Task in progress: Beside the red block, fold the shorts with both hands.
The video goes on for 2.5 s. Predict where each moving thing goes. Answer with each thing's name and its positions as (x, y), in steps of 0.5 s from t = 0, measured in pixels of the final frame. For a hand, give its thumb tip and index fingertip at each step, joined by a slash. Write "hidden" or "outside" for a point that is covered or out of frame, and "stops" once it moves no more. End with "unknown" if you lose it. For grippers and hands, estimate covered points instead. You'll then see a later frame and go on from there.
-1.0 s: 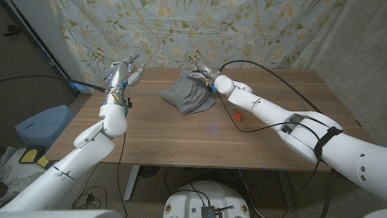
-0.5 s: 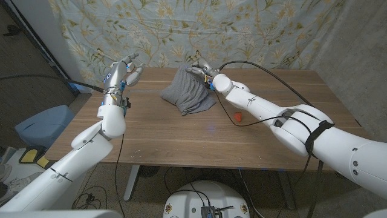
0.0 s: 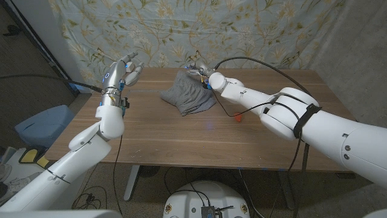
left robot hand: (143, 62)/(137, 53) (144, 62)/(138, 52) (145, 60)/(140, 50) (148, 61)/(143, 52) (150, 63)/(145, 55) (151, 63)/(147, 56)
right robot hand: (186, 71)/(184, 67) (188, 71)/(187, 66) (190, 64)/(189, 59) (198, 58)/(195, 53) (211, 56)/(209, 52) (228, 58)/(227, 53)

